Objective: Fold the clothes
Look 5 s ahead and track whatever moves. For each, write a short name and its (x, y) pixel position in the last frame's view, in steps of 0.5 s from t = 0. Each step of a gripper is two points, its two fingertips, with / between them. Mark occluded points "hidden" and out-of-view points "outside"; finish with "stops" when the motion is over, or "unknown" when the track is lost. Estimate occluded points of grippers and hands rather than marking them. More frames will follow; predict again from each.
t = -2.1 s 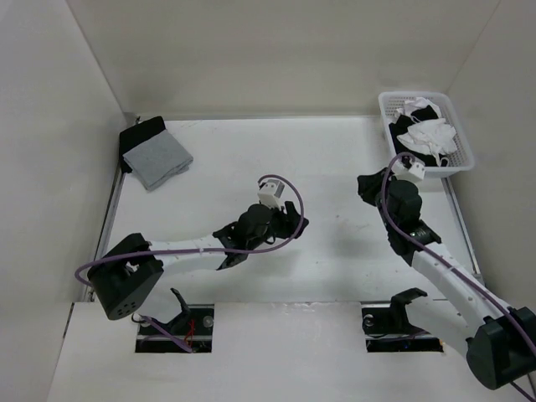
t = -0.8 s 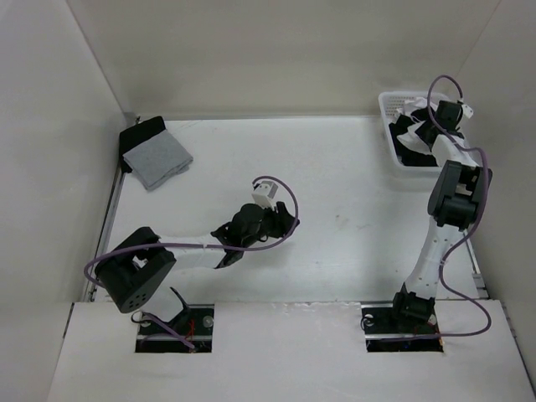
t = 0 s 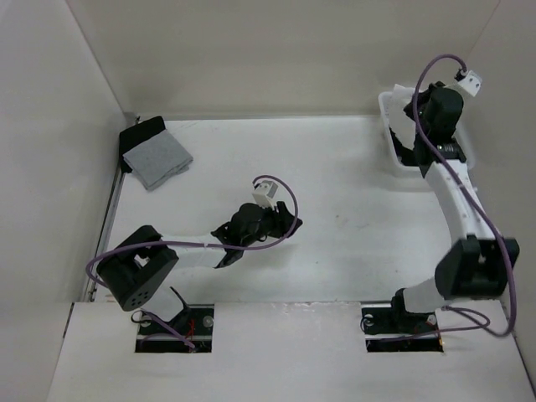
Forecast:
white tank top: (414, 122) (324, 188) (302, 224) (301, 221) (299, 217) (296, 209) (293, 203) (293, 203) (284, 208) (276, 214) (276, 215)
robot's left gripper: (291, 218)/(301, 220) (253, 195)/(261, 194) (229, 208)/(238, 204) (287, 239)/(295, 242) (286, 242)/(290, 243) (263, 198)/(269, 197) (267, 243)/(272, 242) (272, 252)/(280, 248) (284, 244)/(286, 243) (259, 246)/(260, 245) (254, 244)/(255, 243)
robot's right gripper: (417, 95)/(417, 95) (350, 128)/(350, 128) (295, 176)/(302, 179) (324, 207)/(328, 209) (321, 229)/(326, 231) (297, 247)/(300, 248) (303, 221)/(303, 221) (305, 214)/(306, 215) (305, 206)/(312, 208) (303, 183)/(310, 185) (287, 176)/(293, 177)

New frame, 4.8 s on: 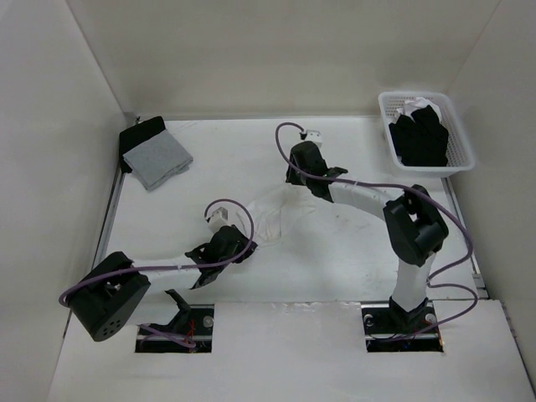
white tank top: (276, 215) (276, 215) (279, 214) (277, 219) (275, 225) (275, 227) (276, 228) (282, 231) (289, 235) (274, 211) (268, 202)
robot's left gripper: (254, 244)/(255, 243) (254, 244)/(256, 244) (253, 245)/(255, 245) (253, 254)/(255, 253) (256, 260)/(258, 259) (256, 263)/(258, 262) (253, 260)/(254, 259) (244, 234)/(245, 233) (226, 218)/(227, 218) (229, 238)/(231, 237) (225, 238)/(226, 237)
robot's right gripper: (289, 174)/(295, 174) (287, 184)/(293, 184) (285, 178)/(292, 178) (289, 189)/(293, 189) (276, 193)/(283, 192) (277, 195)/(282, 195) (287, 193)/(287, 193) (331, 124)/(331, 124) (339, 144)/(339, 144) (309, 112)/(309, 113) (308, 177)/(308, 177)

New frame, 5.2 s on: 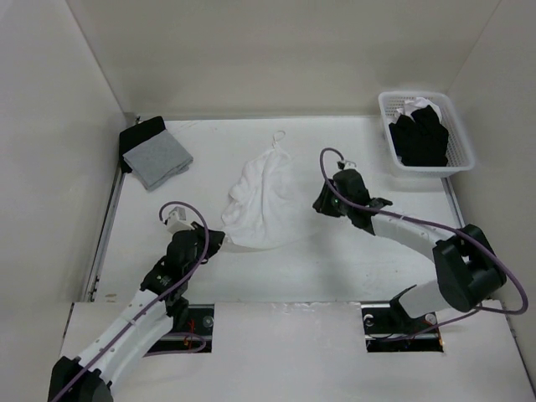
white tank top: (267, 202) (267, 202) (267, 202) (280, 201) (267, 210) (262, 196) (264, 172) (266, 211) (266, 208) (265, 197) (265, 187)
robot's left gripper: (221, 234)/(222, 233) (218, 230)/(219, 229) (218, 230)/(219, 229) (187, 166)/(189, 165) (183, 150)/(185, 148) (188, 114)/(189, 112) (202, 194)/(203, 193) (218, 240)/(219, 239) (207, 198)/(209, 196) (206, 155)/(210, 148) (210, 205)/(215, 198)
robot's right gripper: (314, 204)/(319, 205) (311, 226)/(318, 228) (315, 226)/(315, 226) (366, 164)/(366, 164) (349, 148)/(349, 148) (329, 97)/(329, 97) (325, 197)/(325, 197) (320, 250)/(320, 250) (322, 198)/(322, 198) (308, 142)/(313, 144) (315, 190)/(315, 190)

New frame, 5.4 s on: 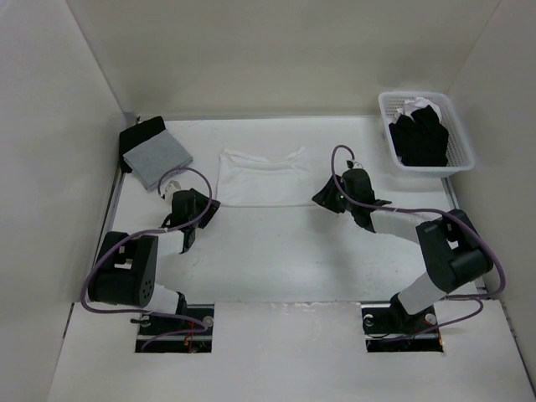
white tank top: (265, 179) (265, 179) (265, 179) (265, 178) (268, 212) (273, 228) (275, 213) (275, 222) (277, 222) (283, 221) (290, 220)
robot's left gripper: (211, 211)/(218, 203) (213, 205)/(217, 201) (215, 203)/(217, 201) (217, 202)/(217, 201) (203, 188)/(204, 187) (213, 192)/(214, 191) (219, 178)/(220, 176) (216, 209)/(217, 208) (214, 229)/(217, 226) (225, 221)/(229, 218) (234, 218)/(238, 216)
robot's right gripper: (313, 198)/(319, 200) (314, 201)/(320, 204) (314, 203)/(316, 204) (314, 200)/(314, 200) (331, 198)/(331, 198) (331, 187)/(331, 187) (325, 174)/(325, 174) (333, 212)/(333, 212) (330, 233)/(331, 233) (319, 222)/(327, 226) (332, 217)/(332, 217)

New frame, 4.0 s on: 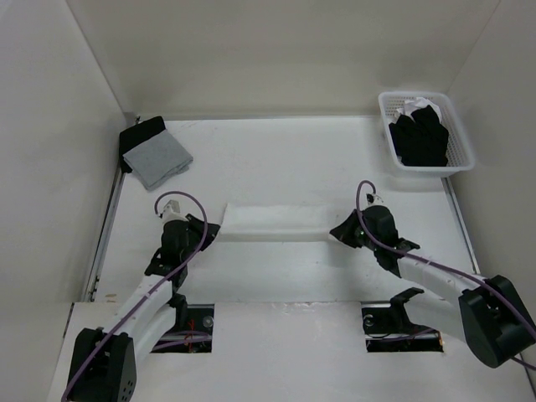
white tank top: (276, 222) (283, 221) (289, 220) (291, 219) (284, 220) (279, 221) stops
robot's left gripper: (215, 227)/(217, 225) (220, 223)/(224, 220) (232, 218)/(236, 216) (243, 219)/(246, 217) (236, 210)/(239, 208) (234, 212)/(238, 209) (255, 220)/(257, 219) (260, 212)/(262, 211) (260, 208)/(262, 206) (248, 202)/(252, 199) (215, 207)/(224, 202)
robot's right gripper: (331, 231)/(331, 231) (321, 225)/(330, 230) (328, 221)/(328, 221) (319, 193)/(319, 193) (263, 218)/(268, 218) (283, 214)/(283, 214) (319, 208)/(319, 208) (272, 218)/(272, 218) (262, 236)/(262, 236) (264, 231)/(264, 231) (334, 179)/(345, 182)

